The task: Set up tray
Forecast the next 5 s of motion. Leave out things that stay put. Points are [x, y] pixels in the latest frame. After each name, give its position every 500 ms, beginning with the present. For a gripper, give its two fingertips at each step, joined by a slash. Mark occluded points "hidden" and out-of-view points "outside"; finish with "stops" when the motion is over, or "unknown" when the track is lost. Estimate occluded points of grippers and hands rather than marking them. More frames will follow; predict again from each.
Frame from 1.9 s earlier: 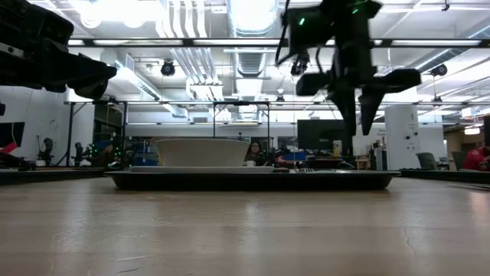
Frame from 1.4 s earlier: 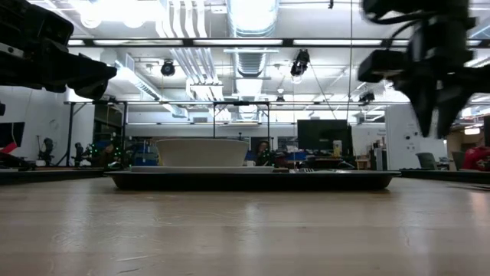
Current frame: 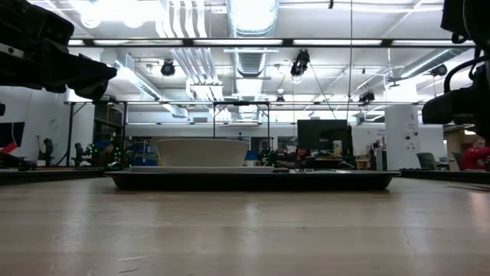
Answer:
metal cutlery piece: hidden hidden hidden hidden hidden hidden [470, 158] [408, 154] [359, 155] [345, 166] hidden
robot's right gripper: outside outside outside outside outside outside [454, 158]/[454, 159] [390, 155]/[390, 155] [353, 154]/[354, 154] [336, 167]/[336, 167] [336, 173]/[337, 173]

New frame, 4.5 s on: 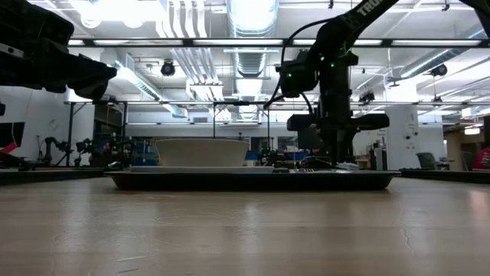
robot's right gripper: [336, 167]/[336, 167] [336, 173]/[337, 173] [343, 182]/[344, 182] [337, 179]/[337, 179] [336, 180]/[337, 180] [329, 178]/[340, 179] [320, 171]/[330, 172] [299, 152]/[306, 153] [269, 136]/[275, 138] [213, 69]/[212, 74] [232, 56]/[231, 61]

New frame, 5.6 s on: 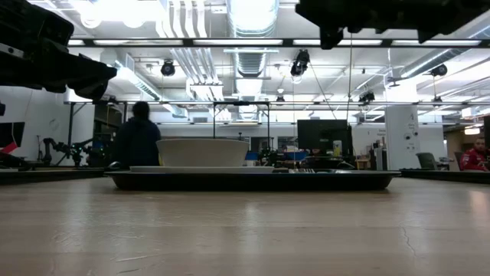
robot's right gripper: [297, 3]/[294, 8] [347, 0]/[342, 4] [375, 16]/[372, 18] [378, 43]/[374, 45] [389, 74]/[385, 74] stops

